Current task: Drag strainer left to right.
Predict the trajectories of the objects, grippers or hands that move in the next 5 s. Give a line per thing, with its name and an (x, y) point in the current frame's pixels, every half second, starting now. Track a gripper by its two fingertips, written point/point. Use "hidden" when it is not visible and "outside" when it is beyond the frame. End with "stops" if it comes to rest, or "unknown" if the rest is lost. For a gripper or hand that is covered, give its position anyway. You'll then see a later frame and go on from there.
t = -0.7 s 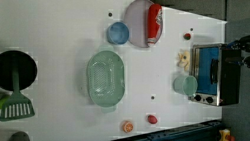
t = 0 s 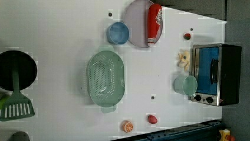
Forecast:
green strainer: (105, 79) (105, 79) (105, 79) (105, 79) (107, 79) (110, 78) (113, 77) (124, 76) (135, 74) (145, 73) (155, 73)
black robot gripper: outside outside (128, 86)/(142, 102) (105, 78)/(113, 97) (104, 77)/(109, 95) (109, 75)/(114, 92) (117, 71)/(121, 88) (127, 70)/(130, 88) (137, 69)/(139, 85) (146, 68)/(148, 84) (155, 68)/(157, 83)

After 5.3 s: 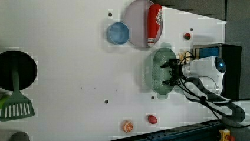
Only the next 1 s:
green strainer: (162, 71) (168, 72) (170, 73)
black robot gripper: (161, 67)/(162, 82) (168, 67)/(169, 82) (173, 67)/(177, 82)

